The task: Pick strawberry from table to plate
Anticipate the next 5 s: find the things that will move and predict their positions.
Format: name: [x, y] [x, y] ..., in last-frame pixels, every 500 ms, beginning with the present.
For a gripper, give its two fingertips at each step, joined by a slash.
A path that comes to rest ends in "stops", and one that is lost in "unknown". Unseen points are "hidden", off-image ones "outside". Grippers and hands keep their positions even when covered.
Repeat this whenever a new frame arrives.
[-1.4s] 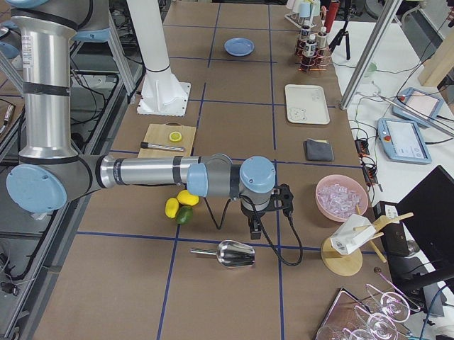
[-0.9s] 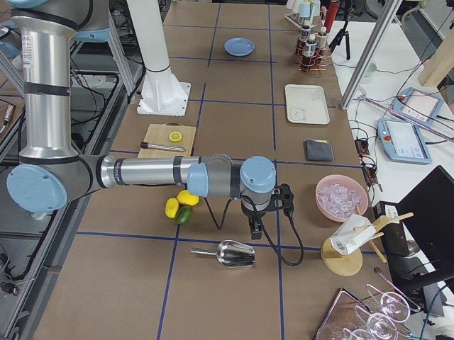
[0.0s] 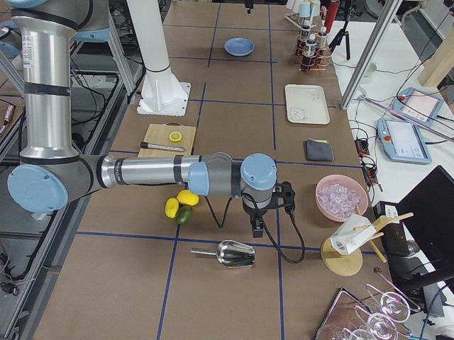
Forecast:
blue plate: [239, 47] [239, 47] [239, 47] [239, 47] [239, 47] [239, 47] [238, 46] [236, 45] [243, 43] [255, 41] [253, 64]
robot's left gripper: [251, 9]/[248, 13] [248, 17]/[245, 21] [245, 29]/[243, 33] [242, 35]/[241, 40] [241, 38]/[241, 41] [241, 39]/[240, 41] [240, 40]/[240, 42] [239, 40]/[239, 40] [239, 32]/[239, 32] [254, 33]/[254, 33] [253, 55]/[253, 55]
robot's right gripper: [253, 206]/[256, 231] [253, 206]/[256, 231] [254, 205]/[257, 230] [255, 204]/[259, 230] [256, 204]/[259, 230] [256, 204]/[259, 230] [257, 204]/[260, 229] [256, 204]/[260, 230] [258, 203]/[262, 228] [261, 203]/[265, 228] [265, 198]/[268, 223]

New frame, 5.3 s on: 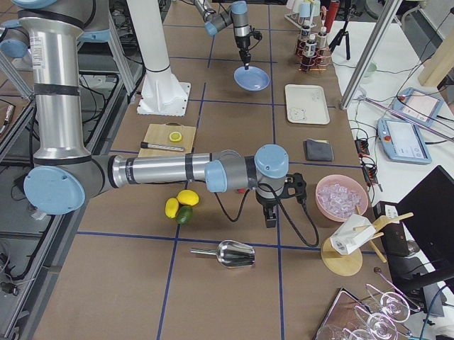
blue plate: [251, 79] [244, 88] [238, 98] stops
robot's left gripper: [245, 70]/[246, 70] [235, 85]/[235, 85] [232, 85]/[234, 87] [235, 73]/[239, 78] [244, 60]/[248, 65] [248, 55]/[252, 61] stops
robot's right gripper: [265, 198]/[269, 222] [266, 197]/[269, 221] [266, 194]/[268, 218] [264, 186]/[265, 208] [252, 182]/[253, 202] [242, 181]/[242, 198] [241, 179]/[242, 196] [243, 180]/[243, 195] [242, 183]/[243, 195] [242, 184]/[242, 195] [243, 183]/[243, 189]

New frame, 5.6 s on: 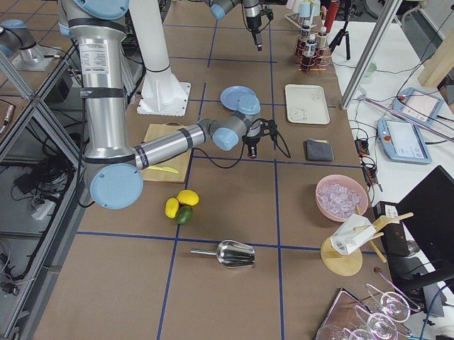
red strawberry: [252, 154] [249, 131] [246, 107] [243, 99] stops
robot's left gripper: [256, 45]/[259, 51] [263, 30]/[264, 37] [269, 12]/[267, 21] [272, 5]/[269, 14] [273, 2]/[270, 12] [273, 2]/[270, 11] [273, 1]/[270, 11] outside/[268, 5] outside/[262, 1] outside outside
robot's right gripper: [252, 152]/[253, 158] [258, 116]/[258, 121] [247, 101]/[248, 106] [244, 96]/[244, 100] [242, 96]/[242, 100] [242, 94]/[242, 100] [244, 90]/[245, 100] [258, 93]/[260, 105] [270, 124]/[274, 140] [269, 177]/[276, 199] [252, 214]/[255, 240]

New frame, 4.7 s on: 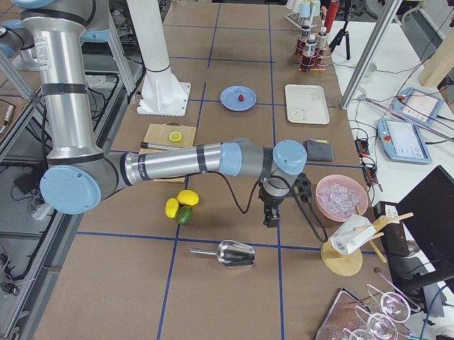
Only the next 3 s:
robot's right gripper: [262, 197]/[267, 221] [251, 218]/[253, 245] [256, 220]/[260, 247] [259, 219]/[263, 246] stops

